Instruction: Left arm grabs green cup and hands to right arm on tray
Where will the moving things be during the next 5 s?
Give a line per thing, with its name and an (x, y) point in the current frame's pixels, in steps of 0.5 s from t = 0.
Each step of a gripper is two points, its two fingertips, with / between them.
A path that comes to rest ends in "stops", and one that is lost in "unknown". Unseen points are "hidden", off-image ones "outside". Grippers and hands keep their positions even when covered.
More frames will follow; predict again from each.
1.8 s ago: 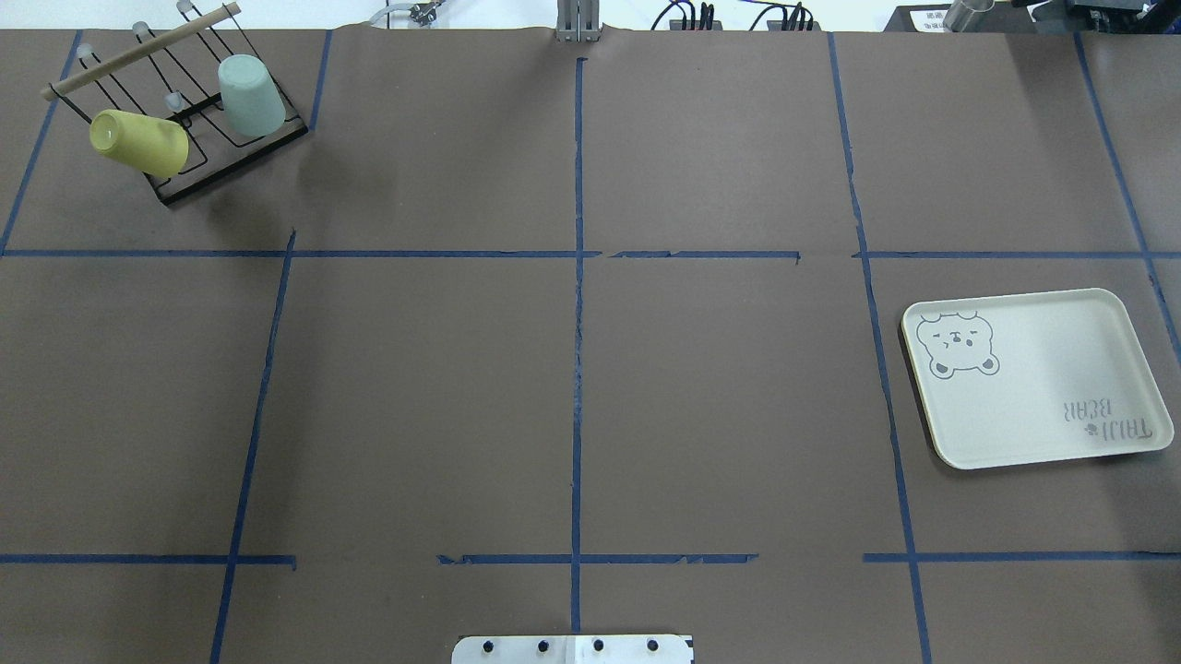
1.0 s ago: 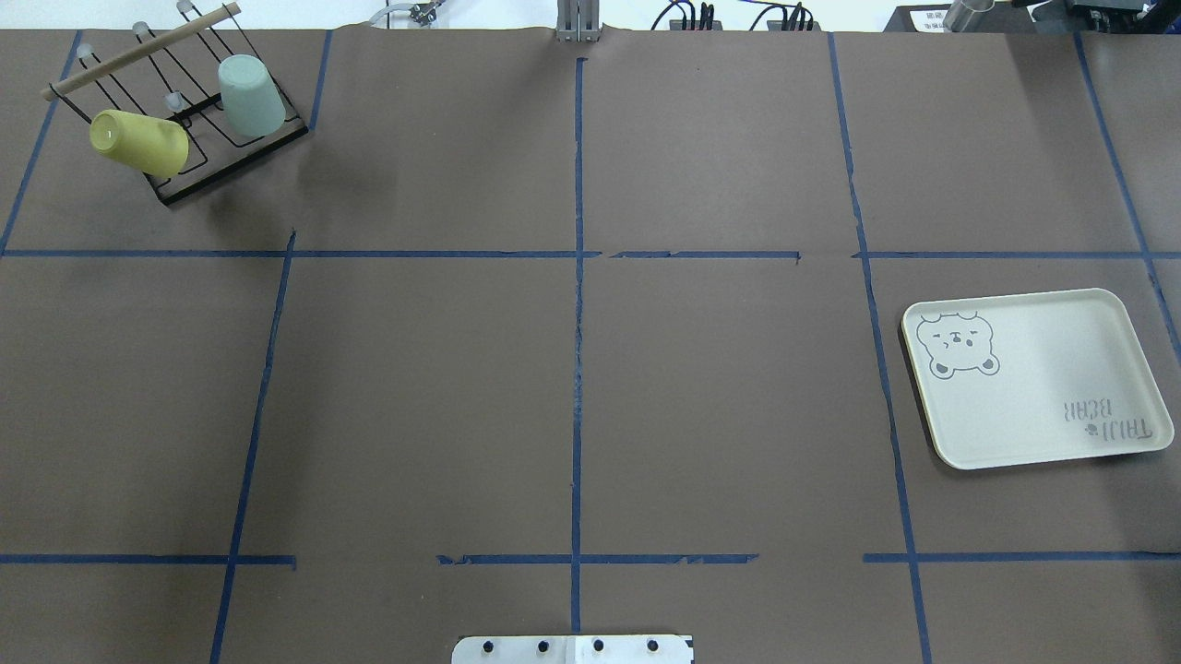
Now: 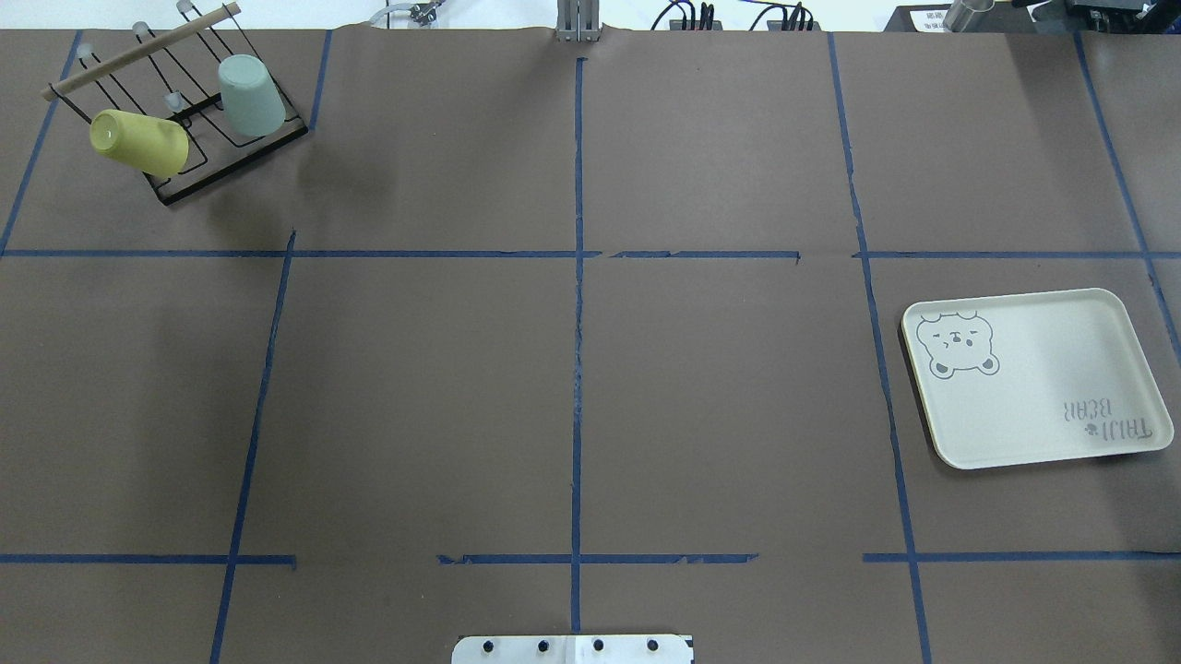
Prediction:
pale green cup: (251, 96) (251, 96) (251, 96) (251, 96) (251, 96) (251, 96) (250, 98) (247, 88) (243, 67) (225, 59) (239, 91)
robot's left gripper: outside (6, 74)/(77, 92) (145, 69)/(221, 84) (197, 72)/(271, 87) (211, 77)/(283, 91) (211, 72)/(282, 87) (214, 71)/(280, 85) (227, 69)/(274, 80) (220, 41)/(270, 52) outside (203, 66)/(256, 63)

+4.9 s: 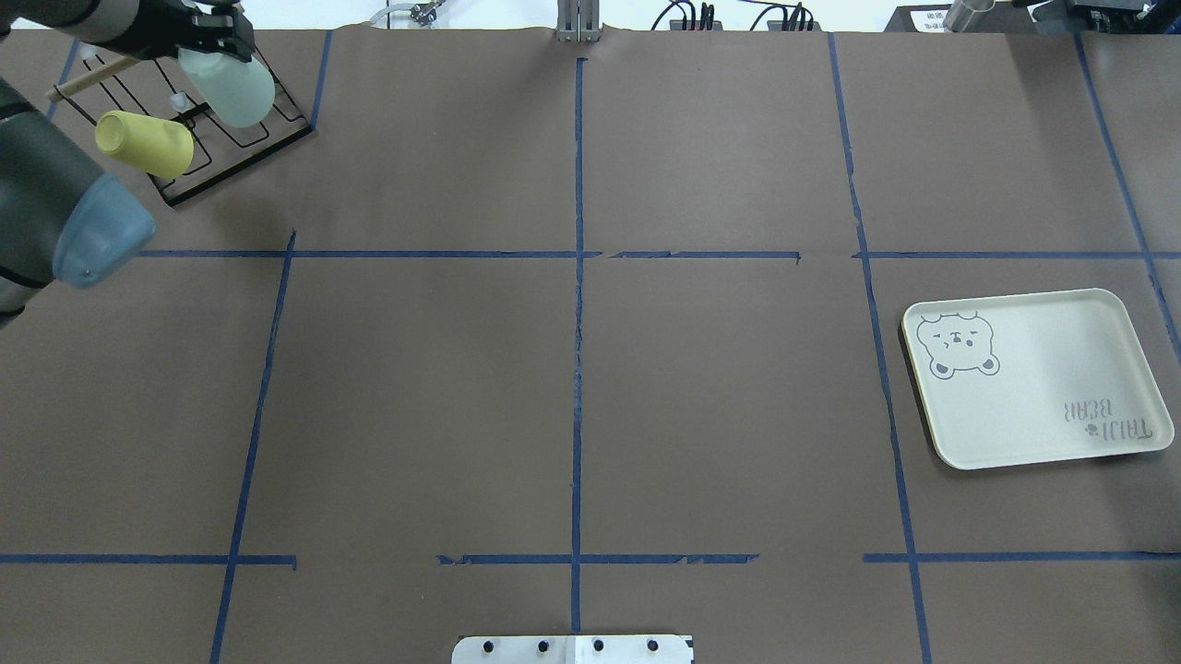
pale green cup: (229, 83) (306, 144) (385, 201) (456, 250) (503, 286) (522, 297) (540, 308) (547, 317) (551, 325) (554, 332) (560, 335)
robot's left gripper: (192, 55)/(248, 54) (273, 137)/(317, 122) (355, 200)/(385, 172) (428, 243)/(446, 201) (481, 300)/(490, 253) (510, 313)/(512, 258) (522, 320)/(523, 263) (526, 325)/(528, 268) (530, 332)/(532, 275) (534, 343)/(537, 286) (539, 342)/(542, 286)
robot's right gripper: outside outside (1071, 278)/(1105, 296) (911, 275)/(933, 302) (795, 279)/(802, 315) (702, 307)/(700, 347) (640, 299)/(638, 343) (602, 276)/(604, 324) (581, 260)/(586, 311) (572, 261)/(579, 306) (563, 272)/(568, 300)

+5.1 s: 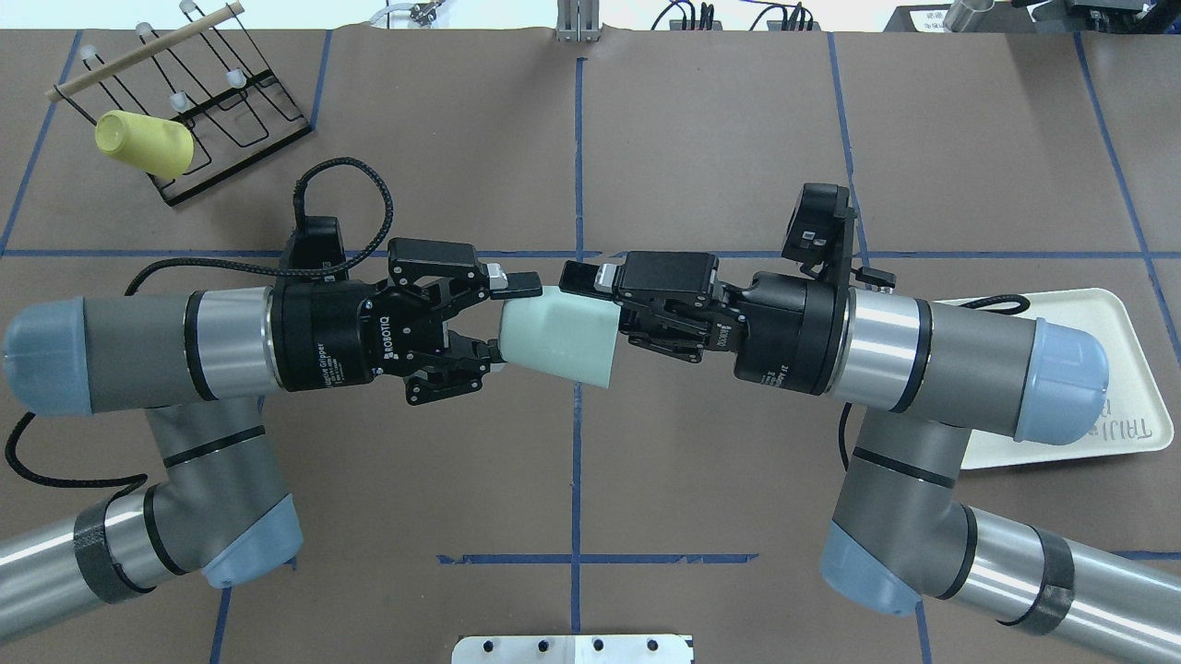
pale green cup: (561, 336) (571, 337) (573, 330) (575, 322) (578, 318) (637, 291) (755, 259) (930, 244) (1041, 254) (1115, 277) (1152, 289)
robot's left gripper: (540, 342)/(544, 286) (550, 340)/(554, 283) (551, 340)/(555, 283) (536, 341)/(541, 263) (511, 260)/(522, 175) (426, 223)/(472, 167) (276, 201)/(345, 181) (66, 197)/(145, 213) outside outside outside
robot's right gripper: (563, 273)/(568, 300) (562, 277)/(567, 304) (560, 286)/(563, 299) (559, 292)/(560, 294) (561, 292)/(562, 294) (598, 272)/(599, 273) (713, 251)/(716, 252) (875, 259)/(878, 259) (1035, 270)/(1038, 269) (1095, 300)/(1098, 299) (1095, 303)/(1098, 302)

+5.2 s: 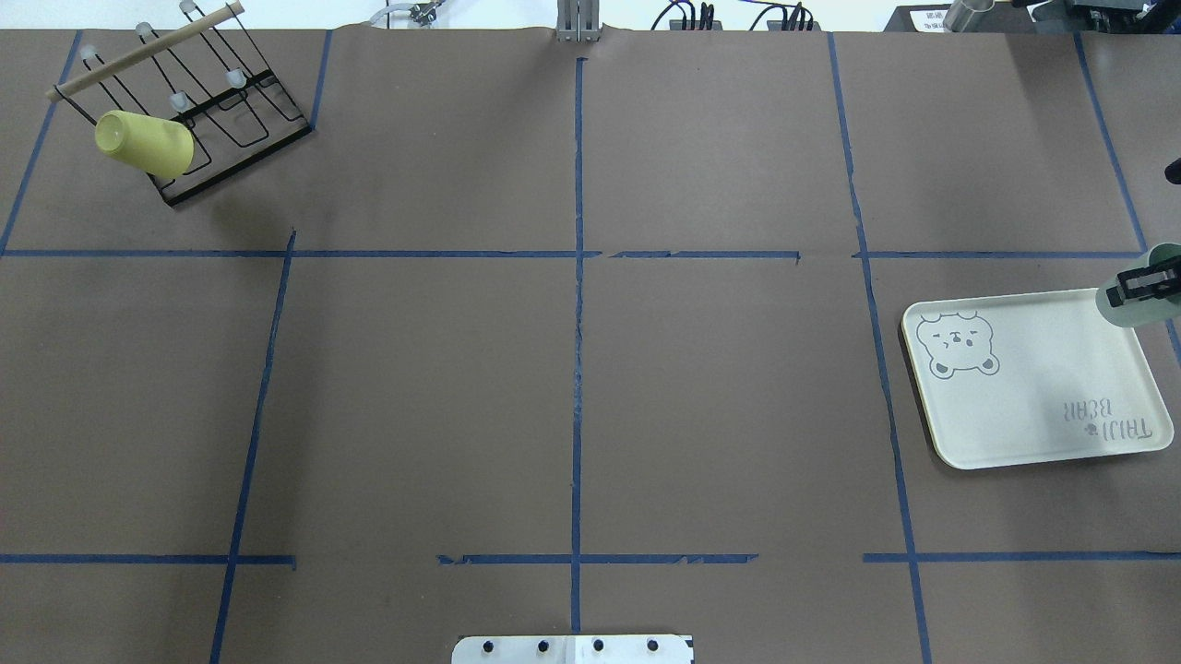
pale green cup: (1144, 288) (1097, 324) (1075, 356) (1067, 360) stops
robot's right gripper: (1080, 307)/(1083, 307) (1022, 346)/(1025, 346) (1010, 372)/(1013, 371) (1000, 377)/(1009, 375) (986, 371)/(1042, 359) (1083, 347)/(1144, 331) outside outside stops

